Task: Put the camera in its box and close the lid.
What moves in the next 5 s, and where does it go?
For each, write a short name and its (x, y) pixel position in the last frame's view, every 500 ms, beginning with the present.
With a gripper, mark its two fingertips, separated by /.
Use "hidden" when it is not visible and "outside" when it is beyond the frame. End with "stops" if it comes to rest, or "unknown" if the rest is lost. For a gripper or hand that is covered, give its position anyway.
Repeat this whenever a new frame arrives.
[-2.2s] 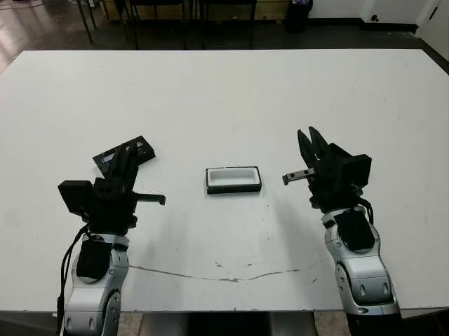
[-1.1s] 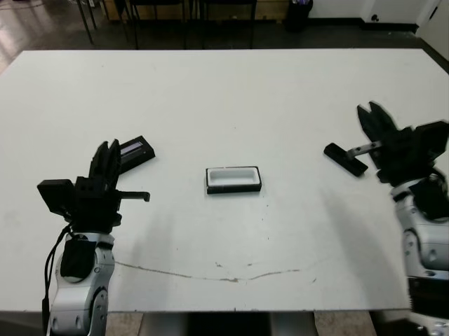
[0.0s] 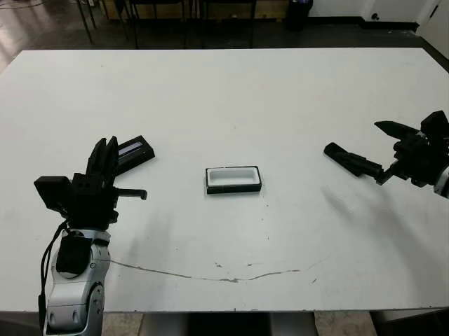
slim black camera: (346, 160) (346, 160) (346, 160) (346, 160) (346, 160) (345, 160) (341, 159) (331, 158) (279, 137) (250, 160) (243, 167)
left gripper: (105, 137)/(114, 136) (104, 139)/(115, 138) (104, 140)/(114, 139) (103, 142)/(113, 140) (103, 142)/(113, 141) (103, 144)/(113, 143) (103, 145)/(113, 144) (104, 145)/(113, 144) (110, 144)/(120, 143) (112, 147)/(122, 146) (112, 148)/(123, 146)
right gripper: (341, 154)/(374, 123) (332, 157)/(366, 129) (321, 172)/(355, 148) (328, 178)/(364, 160) (329, 172)/(366, 158) (331, 166)/(357, 155) (329, 163)/(346, 152) (321, 163)/(335, 151) (272, 146)/(279, 125) (247, 170)/(248, 146) (240, 176)/(241, 153)

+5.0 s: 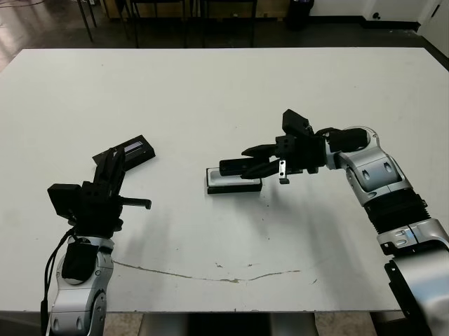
slim black camera: (243, 167) (244, 171) (245, 173) (240, 175) (235, 176) stops
left gripper: (112, 148)/(123, 146) (112, 148)/(123, 147) (113, 149)/(123, 147) (114, 150)/(125, 149) (115, 152)/(125, 151) (114, 155)/(125, 154) (106, 146)/(118, 147) (91, 131)/(107, 134) (77, 116)/(96, 122) (93, 110)/(115, 128) (118, 106)/(143, 139)
right gripper: (240, 176)/(241, 153) (241, 180)/(242, 158) (241, 183)/(242, 161) (237, 184)/(237, 162) (232, 185)/(232, 163) (229, 185)/(228, 165) (239, 177)/(243, 158) (259, 163)/(270, 144) (278, 149)/(298, 130) (292, 144)/(306, 131) (304, 140)/(309, 134)

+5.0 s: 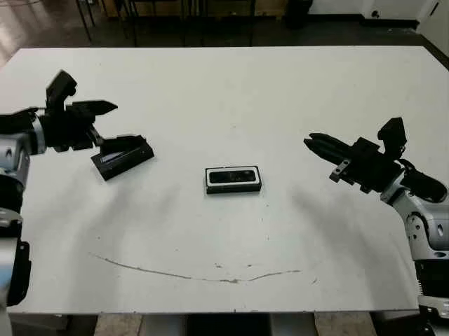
black box lid: (124, 158) (124, 158) (124, 158) (124, 158) (135, 152) (152, 142) (176, 150) (205, 169) (214, 171) (205, 163) (206, 167)
left gripper: (118, 106)/(143, 139) (116, 120)/(143, 153) (111, 131)/(138, 169) (118, 143)/(139, 171) (131, 142)/(149, 168) (148, 133)/(165, 161) (172, 140)/(186, 171) (200, 158)/(210, 192) (209, 159)/(217, 194) (200, 152)/(209, 185) (202, 156)/(208, 188)
right gripper: (304, 140)/(309, 134) (304, 143)/(309, 137) (302, 145)/(308, 139) (302, 145)/(308, 139) (302, 145)/(308, 140) (302, 146)/(308, 140) (303, 146)/(309, 141) stops

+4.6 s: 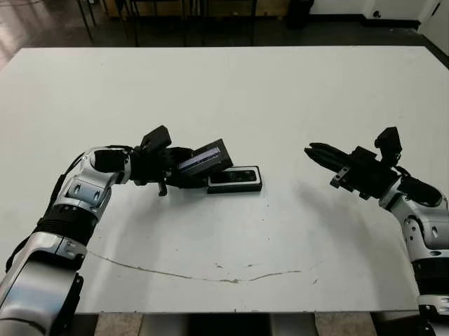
black box lid: (201, 162) (208, 168) (210, 172) (220, 176) (235, 177) (239, 179) (239, 179) (235, 179) stops
left gripper: (197, 152)/(206, 184) (203, 158)/(209, 189) (205, 161)/(212, 194) (215, 163)/(222, 197) (229, 162)/(236, 198) (234, 164)/(240, 198) (234, 165)/(241, 199) (226, 160)/(235, 202) (219, 148)/(232, 186) (214, 133)/(233, 155) (209, 117)/(233, 125)
right gripper: (304, 149)/(309, 144) (304, 149)/(309, 144) (304, 151)/(309, 146) (304, 152)/(309, 146) (306, 150)/(311, 145) (308, 150)/(313, 145) (307, 150)/(312, 146) (307, 152)/(312, 147) (305, 150)/(311, 145) (303, 145)/(310, 141) (301, 140)/(308, 137)

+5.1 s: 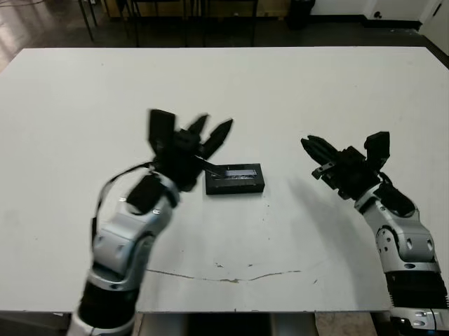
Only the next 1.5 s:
left gripper: (208, 114)/(233, 119) (226, 152)/(241, 156) (219, 155)/(229, 158) (194, 127)/(204, 129)

